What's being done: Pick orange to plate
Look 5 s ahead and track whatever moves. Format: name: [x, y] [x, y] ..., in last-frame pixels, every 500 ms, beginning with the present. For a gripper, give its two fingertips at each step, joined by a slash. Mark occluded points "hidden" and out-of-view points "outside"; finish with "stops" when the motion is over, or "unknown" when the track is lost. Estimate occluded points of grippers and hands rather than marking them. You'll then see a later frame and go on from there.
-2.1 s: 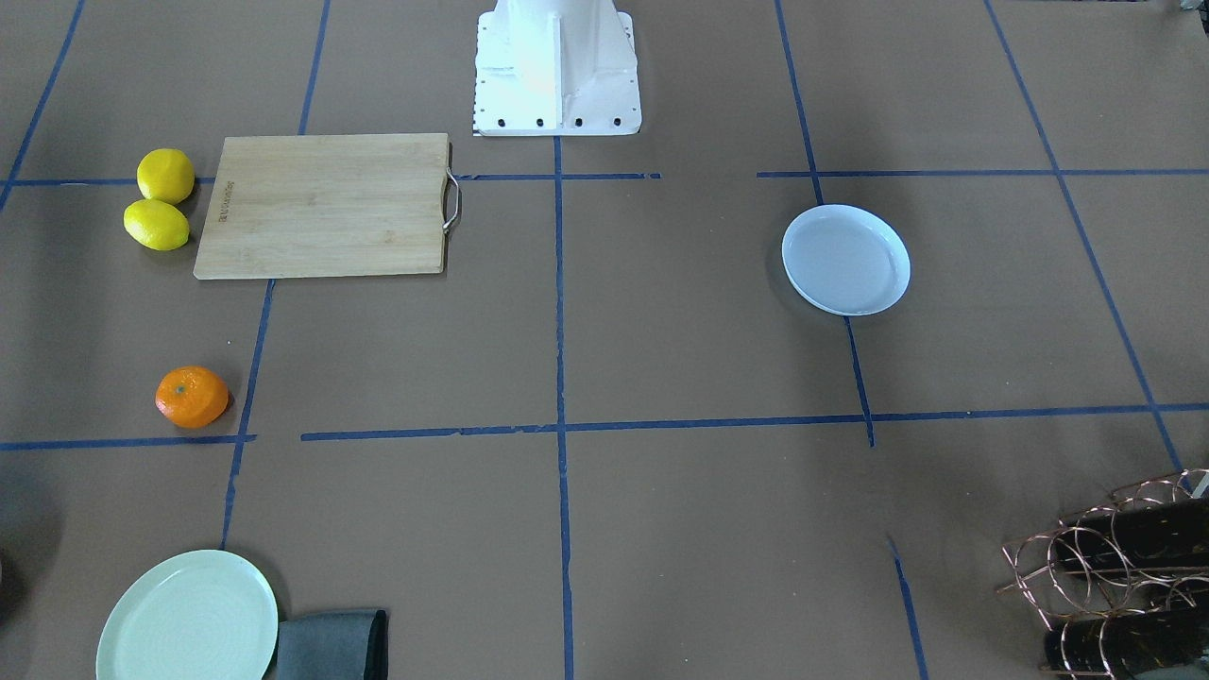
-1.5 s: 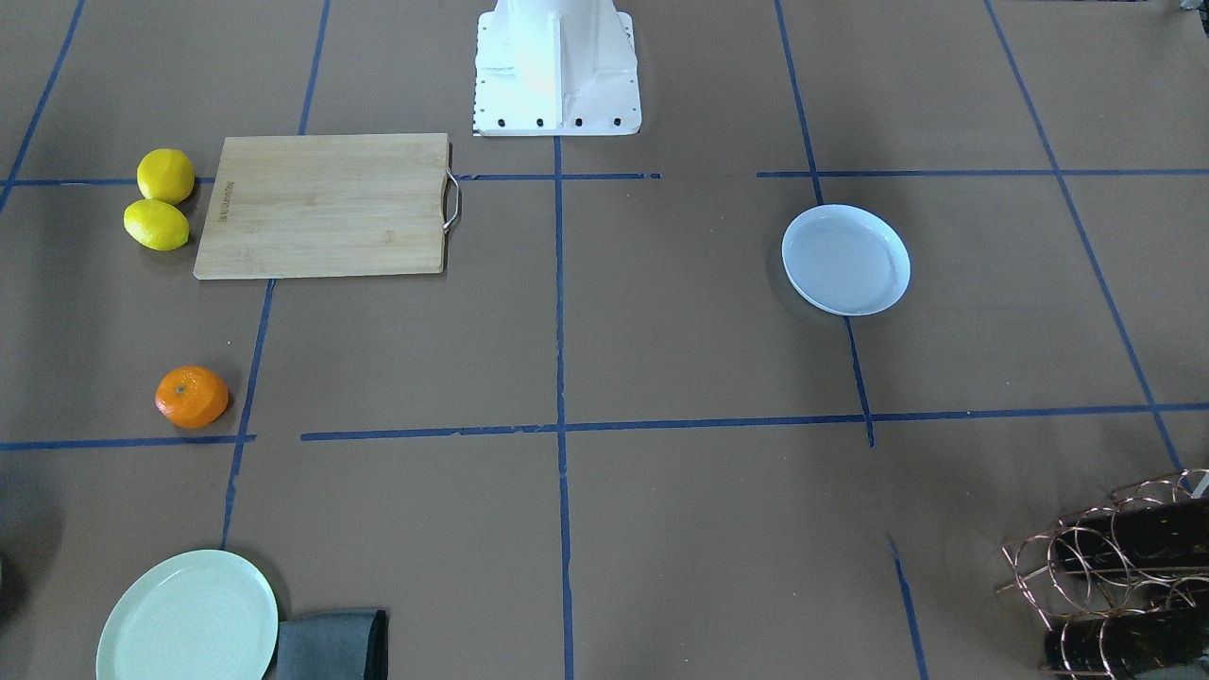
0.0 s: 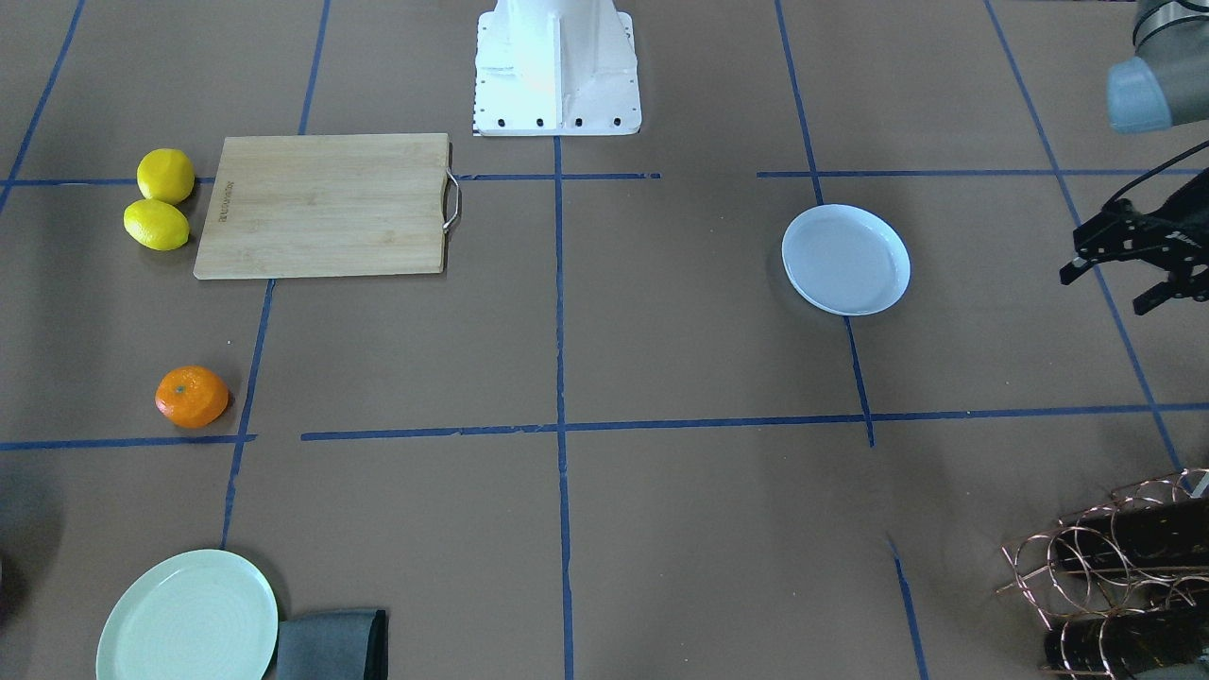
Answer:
light blue plate: [844, 259] [844, 259] [844, 259] [844, 259] [836, 261] [808, 271] [712, 306] [615, 340] [561, 357] stops
robot's left gripper: [1072, 309]/[1010, 288] [962, 286]/[912, 277] [917, 277]/[878, 270] [904, 272]/[876, 268] [892, 268]/[890, 268] [878, 274]/[877, 274] [809, 342]/[808, 342] [666, 354]/[664, 354] [624, 350]/[621, 350] [681, 349]/[627, 342] [919, 343]/[844, 321]

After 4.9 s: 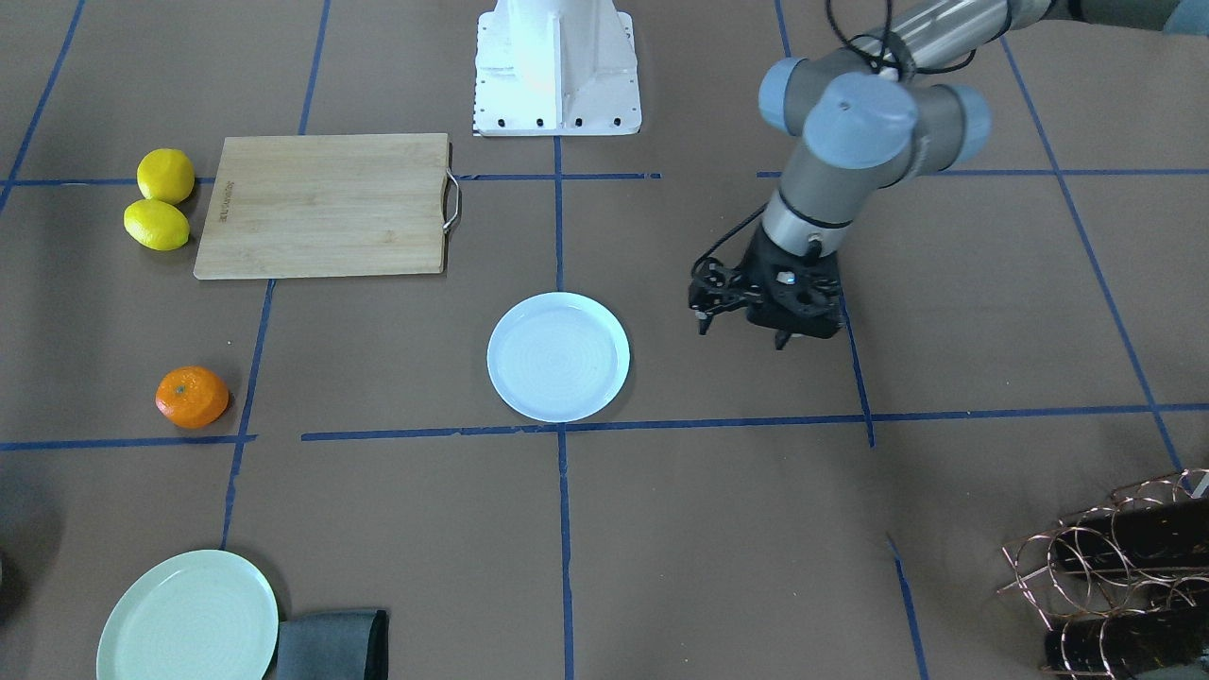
orange: [191, 397] [191, 397] [191, 397] [191, 397] [191, 397] [191, 397] [197, 397] [219, 397] [348, 383] [476, 369] [554, 359]
robot's left gripper: [885, 343]/[811, 323] [1207, 291]/[1128, 267] outside stops
robot's right gripper: outside outside outside [89, 332]/[2, 353] [193, 390]/[116, 409] [223, 391]/[148, 410] [233, 394]/[159, 413] [257, 404]/[198, 419] [418, 395]/[360, 404] [564, 380]/[508, 383] [583, 365]/[530, 366]

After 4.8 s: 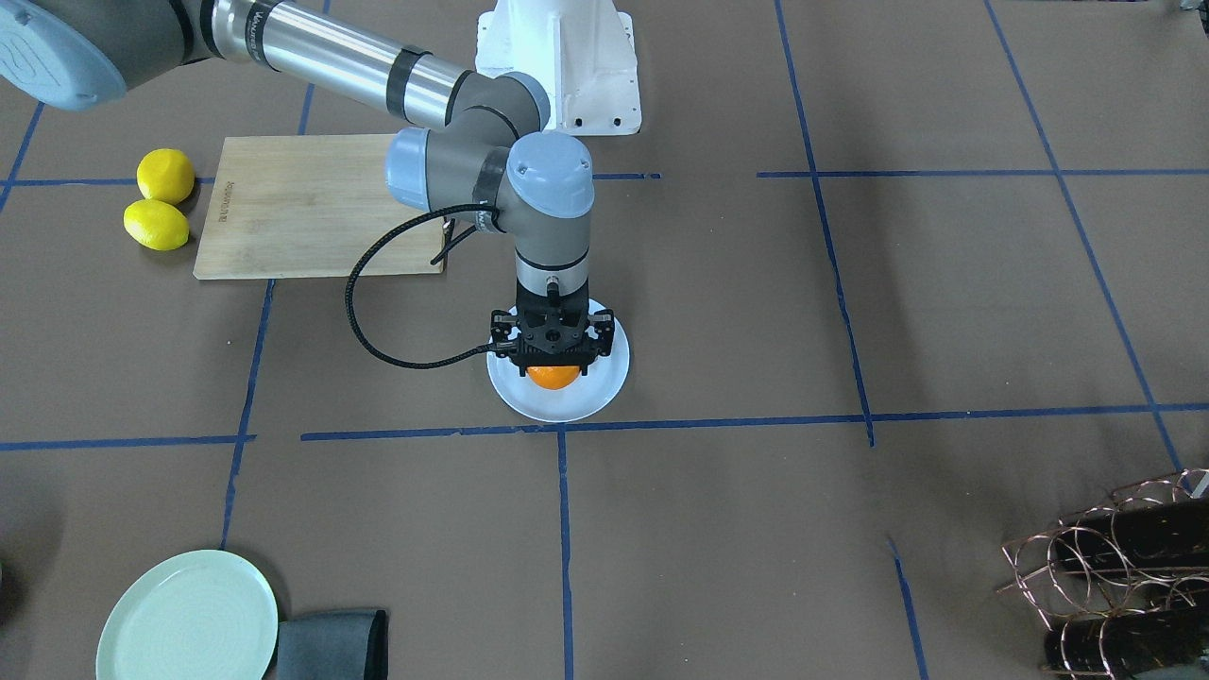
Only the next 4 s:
robot's right gripper: [581, 369]/[527, 371] [587, 360]/[530, 361] [577, 368]/[509, 369] [391, 402]/[305, 416] [36, 383]/outside outside outside outside outside

